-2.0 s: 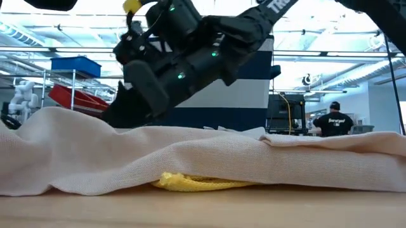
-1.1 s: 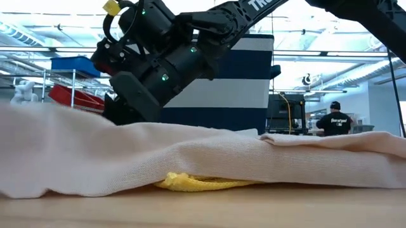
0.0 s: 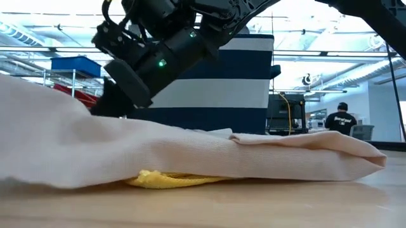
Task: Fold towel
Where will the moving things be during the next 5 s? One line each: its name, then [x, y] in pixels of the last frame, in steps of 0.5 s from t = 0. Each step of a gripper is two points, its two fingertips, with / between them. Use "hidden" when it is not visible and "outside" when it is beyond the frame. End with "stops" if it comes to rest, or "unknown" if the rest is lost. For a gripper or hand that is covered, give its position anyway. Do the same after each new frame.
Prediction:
beige towel: [150, 146] [147, 152] [152, 154] [157, 146] [161, 139] [163, 131] [154, 122] [174, 126] [196, 132] [190, 139] [174, 145]
yellow towel: [178, 173] [179, 173] [179, 173] [189, 173] [198, 172] [205, 172] [197, 172] [193, 172] [193, 172] [200, 172] [204, 173]
robot's left gripper: outside outside outside outside outside [115, 6]/[115, 6] outside [186, 7]/[186, 7] [237, 51]/[236, 51] [258, 48]/[247, 52] [154, 56]/[122, 62]
robot's right gripper: [82, 122]/[82, 122] [120, 119]/[124, 113] [153, 82]/[152, 82] [131, 122]/[137, 116] [144, 161]/[149, 149] [176, 97]/[177, 91] [180, 171]/[181, 156] [206, 115]/[204, 107] [253, 153]/[245, 139] [299, 140]/[283, 128] [327, 87]/[305, 82]

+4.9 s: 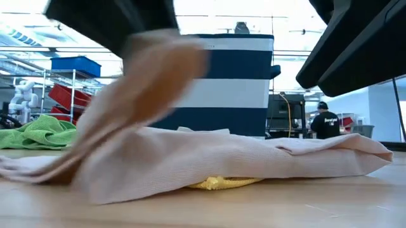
beige towel: [175, 143] [169, 152] [165, 160] [165, 160] [165, 160] [164, 160] [162, 160] [187, 166] [248, 180] [270, 179] [270, 179]
yellow towel: [204, 173] [204, 173] [204, 173] [204, 173] [204, 173] [205, 173] [215, 174] [228, 175] hidden hidden hidden
robot's left gripper: [182, 62]/[156, 70] [39, 80]/outside [0, 113]/outside [36, 109]/outside [68, 111]/[28, 127] [77, 111]/[38, 127] [77, 111]/[38, 127] [121, 112]/[93, 127] [105, 124]/[68, 138] [125, 121]/[94, 134] [197, 129]/[177, 144]
robot's right gripper: [326, 86]/[304, 81] [293, 75]/[278, 71] [310, 109]/[301, 101] [395, 115]/[378, 106] [401, 157]/[384, 145] [369, 156]/[359, 147] [368, 169]/[368, 169] [399, 133]/[399, 133] outside outside outside

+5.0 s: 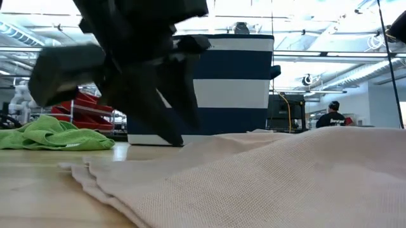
beige towel: [270, 179] [268, 180] [271, 172] [275, 163] [304, 122] [322, 101] [330, 95] [329, 91] [331, 86] [330, 94] [330, 101]
yellow towel: hidden hidden hidden hidden [324, 162] [339, 159] [343, 157] stops
robot's left gripper: [197, 129]/[177, 144] [207, 144]/[183, 154] [171, 160]/[170, 160] [173, 134]/[173, 134] [227, 59]/[227, 59] [261, 55]/[261, 55] [275, 53]/[275, 53] [264, 65]/[264, 65] [265, 64]/[265, 64] [264, 66]/[264, 66] [261, 68]/[261, 68]
robot's right gripper: outside outside/[387, 206] outside outside outside outside outside outside outside outside outside

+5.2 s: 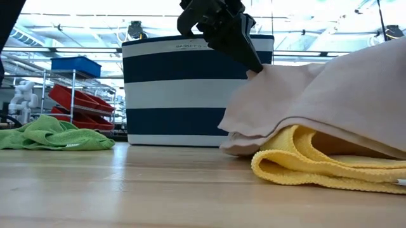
beige towel: [330, 103] [331, 110] [333, 116] stops
robot's left gripper: [260, 69]/[260, 69] [265, 67]/[264, 68] [267, 66]/[265, 66] [266, 66]/[264, 66] [264, 67]/[261, 67] [264, 68]/[261, 67] [264, 67]/[261, 66] [264, 67]/[261, 66] [265, 67]/[263, 65] [271, 62]/[270, 59] [288, 92]/[289, 92]

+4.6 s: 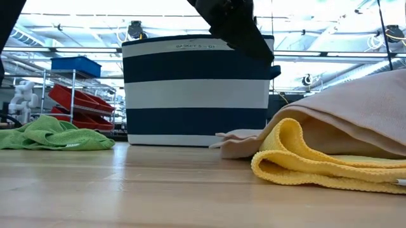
beige towel: [333, 118] [333, 118] [332, 120] [327, 129] [320, 134] [277, 134] [249, 133] [246, 135] [246, 131] [263, 132] [281, 133]
yellow towel: [343, 162] [343, 162] [343, 162] [342, 162] [325, 162] [253, 158] [214, 156] [214, 156] [214, 156] [243, 156] [273, 156]
robot's left gripper: [272, 61]/[272, 59] [290, 95]/[291, 95] [294, 92]/[295, 91] [301, 108]/[299, 104] [292, 159]/[289, 161] [208, 174]/[199, 174] [220, 114]/[213, 111] [219, 114]/[213, 112] [209, 126]/[201, 125] [206, 127]/[199, 126] [214, 124]/[209, 125]
robot's right gripper: outside outside outside outside outside outside [352, 92]/[338, 93] [301, 132]/[294, 130] [279, 118]/[279, 118] [302, 88]/[302, 88] [360, 140]/[352, 140]

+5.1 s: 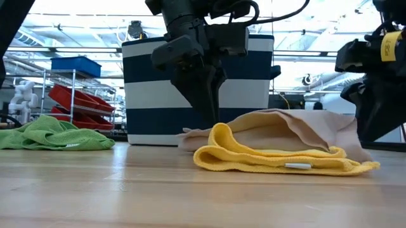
beige towel: [284, 134] [284, 134] [281, 135] [274, 136] [285, 140] [291, 140] [292, 139] [294, 140] [296, 140] [293, 140] [292, 140]
yellow towel: [279, 156] [279, 156] [278, 156] [274, 156] [301, 156] [309, 156] [310, 156] [310, 156] [303, 156] [278, 155] [274, 155]
robot's left gripper: [214, 124]/[209, 125] [227, 120]/[222, 121] [231, 140]/[227, 143] [234, 139]/[231, 141] [234, 139]/[231, 142] [235, 129]/[232, 133] [209, 125]/[200, 131] [217, 134]/[209, 139] [216, 147]/[210, 153] [203, 146]/[203, 146] [212, 133]/[212, 133]
robot's right gripper: [365, 142]/[355, 141] [390, 91]/[364, 94] [333, 136]/[318, 131] [316, 142]/[313, 141] [355, 135]/[355, 135] [395, 130]/[374, 130] outside/[364, 122] [391, 121]/[353, 121] [390, 121]/[353, 122] [386, 105]/[352, 110] outside/[364, 77]

